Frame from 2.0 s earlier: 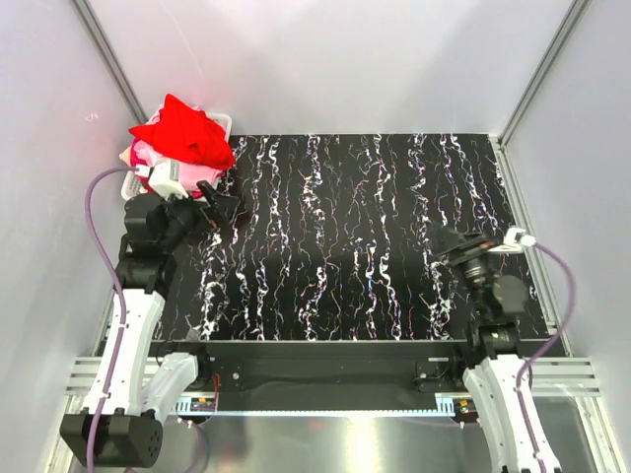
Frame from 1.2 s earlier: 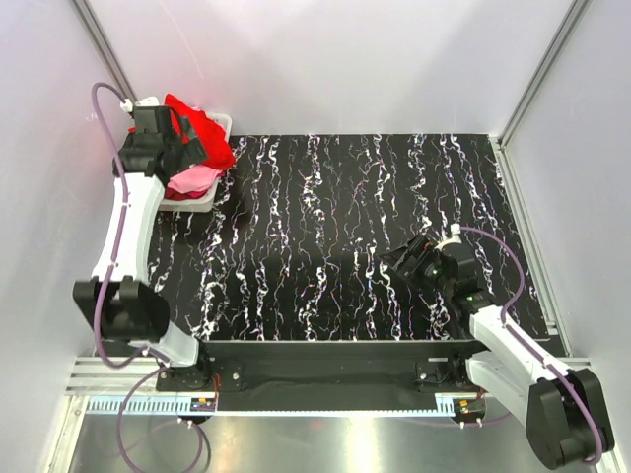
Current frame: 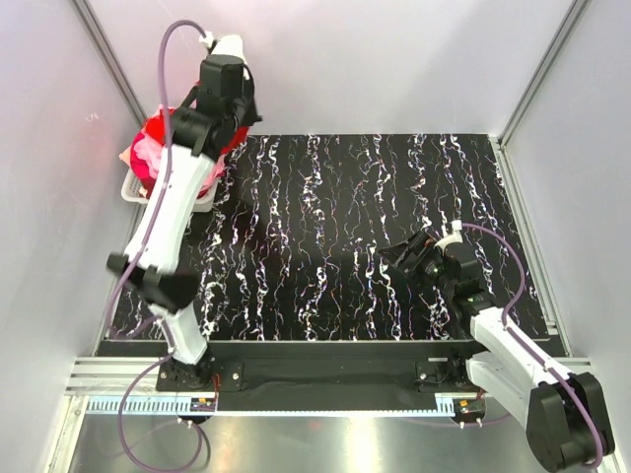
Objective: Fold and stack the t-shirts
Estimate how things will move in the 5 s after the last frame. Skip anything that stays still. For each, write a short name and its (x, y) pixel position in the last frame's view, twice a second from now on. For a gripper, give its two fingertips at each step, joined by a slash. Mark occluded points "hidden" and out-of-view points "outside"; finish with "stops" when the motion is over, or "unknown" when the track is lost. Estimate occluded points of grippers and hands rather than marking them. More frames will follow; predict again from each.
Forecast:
red t-shirt: (200, 120) (231, 159) (262, 197) (288, 229) (288, 229) (288, 229) (292, 229) (314, 233) (326, 251) (326, 251) (322, 247)
left gripper: (258, 120)/(248, 124) (254, 173)/(241, 174) (250, 225)/(234, 225) (242, 270)/(226, 256) (233, 274)/(216, 242) (232, 274)/(215, 242) (236, 272)/(220, 244) (262, 256)/(249, 248) (294, 226)/(275, 228) (285, 231)/(275, 232) (244, 251)/(239, 251)
right gripper: (380, 252)/(406, 277) (351, 254)/(368, 256) (323, 255)/(330, 234) (287, 254)/(285, 216) (263, 257)/(256, 236) (266, 257)/(261, 247) (293, 249)/(290, 246) (402, 234)/(404, 231) (412, 290)/(414, 293) (406, 289)/(409, 292) (408, 281)/(411, 284)

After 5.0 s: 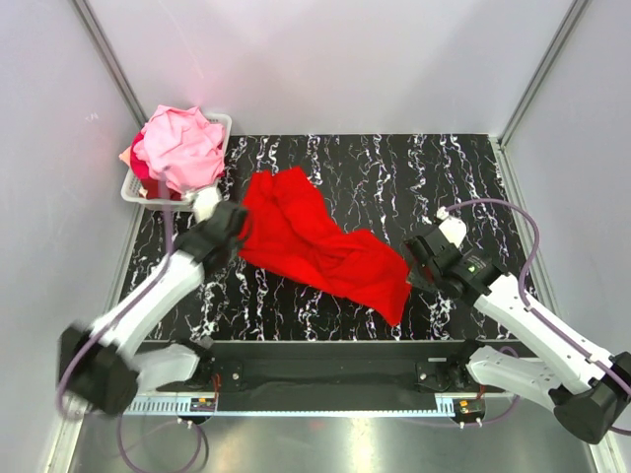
red t-shirt: (321, 246) (317, 251) (315, 252) (314, 253) (306, 254) stops
left gripper: (241, 252)/(237, 252) (247, 276)/(243, 278) (268, 263)/(244, 271) (255, 266)/(240, 271) (215, 269)/(207, 275) (232, 246)/(206, 263) (246, 238)/(216, 253) (246, 238)/(224, 250) (246, 234)/(217, 246) (247, 230)/(219, 240) (250, 233)/(224, 243)
right gripper: (408, 281)/(411, 284) (411, 284)/(414, 287) (409, 284)/(412, 287) (410, 284)/(413, 287) (412, 284)/(415, 287) (412, 285)/(415, 288) (409, 285)/(412, 288) (408, 285)/(411, 288) (406, 285)/(409, 288) (402, 285)/(405, 288) (397, 289)/(400, 292)

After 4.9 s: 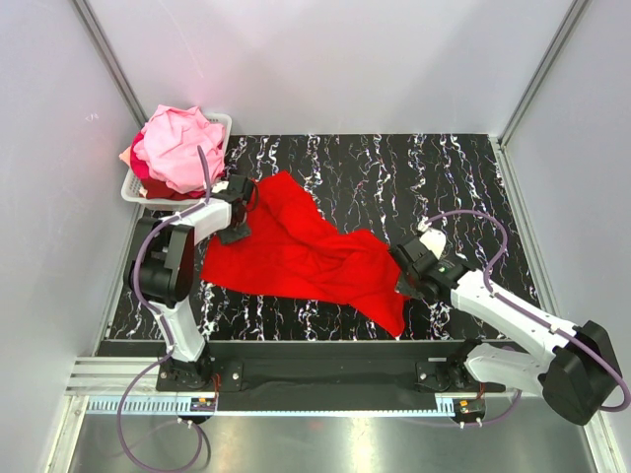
red t-shirt: (306, 254) (306, 254) (305, 256) (305, 257) (305, 257) (305, 257) (305, 257) (305, 256) (321, 237) (347, 254) (344, 250)
left gripper: (250, 234)/(224, 243) (250, 232)/(226, 242) (243, 225)/(231, 231) (245, 234)/(224, 241) (251, 234)/(223, 242) (251, 234)/(226, 242) (246, 234)/(231, 240) (239, 234)/(233, 237) (204, 217)/(201, 220) (160, 198)/(157, 202) (155, 146)/(150, 152)
right gripper: (397, 289)/(400, 292) (396, 288)/(399, 291) (401, 286)/(404, 289) (404, 287)/(407, 290) (404, 287)/(407, 290) (403, 287)/(406, 290) (403, 288)/(406, 291) (403, 288)/(406, 291) (448, 244)/(451, 248) (551, 218)/(555, 218) (595, 142)/(605, 137)

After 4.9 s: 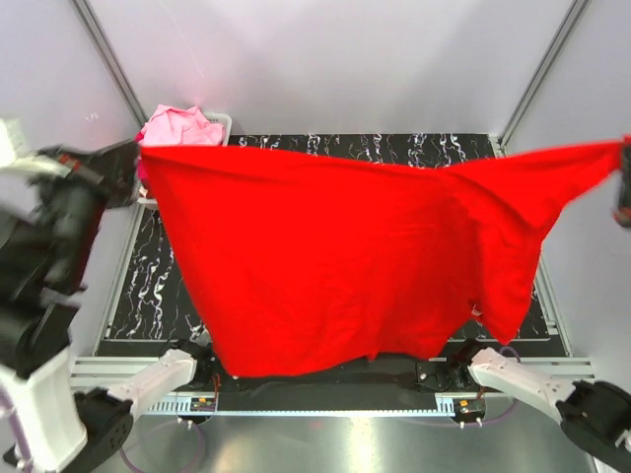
red t-shirt: (345, 248) (335, 264) (347, 253) (347, 253) (348, 254) (354, 260) stops
left gripper: (141, 146)/(139, 152) (248, 148)/(226, 158) (237, 201)/(223, 165) (261, 245)/(248, 209) (275, 270)/(266, 237) (286, 298)/(279, 271) (269, 297)/(261, 267) (244, 286)/(233, 249) (241, 286)/(230, 247) stops
right gripper: (624, 144)/(629, 143) (394, 126)/(441, 99) (407, 161)/(440, 170) (396, 227)/(428, 242) (402, 252)/(430, 273) (435, 249)/(461, 280) (438, 214)/(461, 240) (428, 171)/(448, 187) (422, 175)/(439, 187) (416, 180)/(431, 189) (408, 175)/(415, 180)

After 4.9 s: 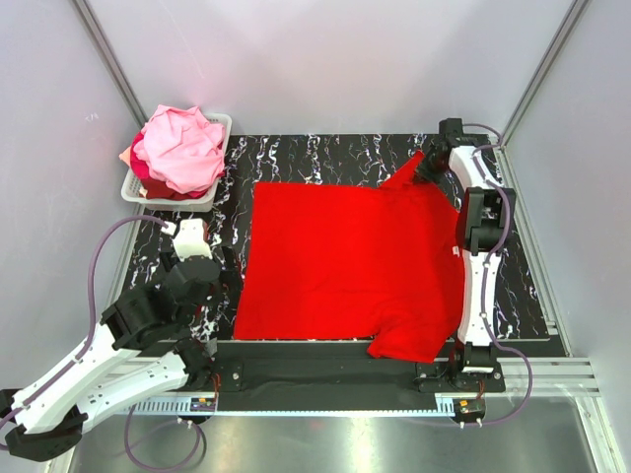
red t-shirt: (356, 262) (356, 260) (356, 260) (356, 260) (356, 253) (357, 238) (357, 234) stops
left gripper: (240, 286)/(228, 246) (240, 286)/(228, 246) (268, 260)/(248, 246) (297, 228)/(263, 235) (302, 200)/(259, 209) (290, 180)/(252, 192) (273, 196)/(248, 184) (257, 254)/(232, 250) (250, 290)/(225, 305) (244, 286)/(233, 294) (241, 282)/(236, 286)
right gripper: (414, 178)/(420, 182) (369, 152)/(384, 167) (395, 166)/(423, 186) (421, 190)/(456, 209) (416, 195)/(448, 208) (411, 171)/(444, 184) (415, 168)/(448, 186) (394, 237)/(429, 254) (380, 292)/(418, 309) (392, 307)/(430, 330) (402, 319)/(428, 337)

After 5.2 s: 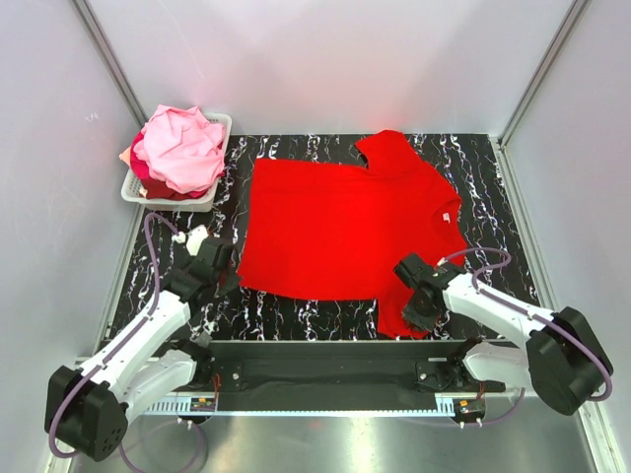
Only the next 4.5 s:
red t-shirt: (357, 233) (354, 232) (354, 232) (354, 232) (356, 232) (357, 214) stops
left gripper: (240, 282)/(235, 286) (232, 288)/(218, 300) (244, 292)/(219, 309) (251, 296)/(232, 308) (248, 288)/(242, 292) (251, 249)/(246, 253) (255, 226)/(249, 231) (257, 221)/(244, 230) (256, 226)/(227, 244) (261, 240)/(229, 257)
right gripper: (406, 318)/(422, 329) (423, 303)/(429, 309) (421, 293)/(426, 298) (423, 298)/(428, 302) (425, 292)/(430, 297) (421, 240)/(427, 244) (413, 219)/(421, 222) (418, 210)/(435, 218) (438, 213)/(468, 233) (442, 231)/(469, 255)

